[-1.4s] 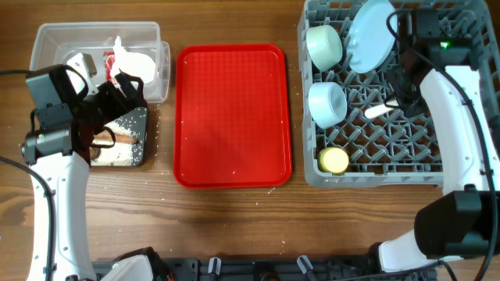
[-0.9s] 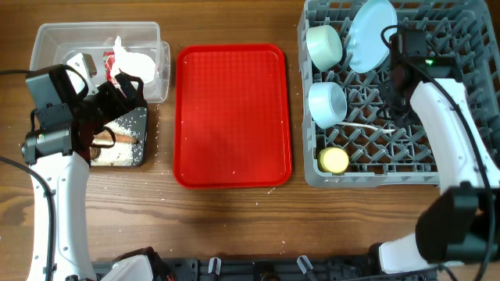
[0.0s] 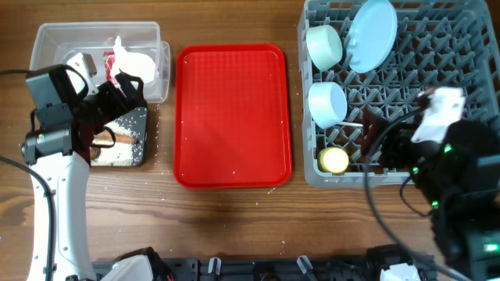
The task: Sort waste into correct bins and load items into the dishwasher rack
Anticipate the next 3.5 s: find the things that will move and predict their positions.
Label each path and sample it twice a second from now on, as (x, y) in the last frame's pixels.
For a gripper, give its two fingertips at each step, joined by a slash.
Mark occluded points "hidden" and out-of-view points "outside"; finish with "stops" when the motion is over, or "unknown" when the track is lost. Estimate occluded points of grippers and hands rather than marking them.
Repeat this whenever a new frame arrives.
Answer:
robot's left gripper: (110, 99)/(142, 82) (110, 99)/(142, 82) (110, 99)/(142, 82) (106, 101)/(141, 87) (138, 141)/(179, 149) (134, 146)/(175, 151) stops
robot's right gripper: (365, 112)/(413, 114) (349, 147)/(388, 146) (351, 144)/(390, 141) stops

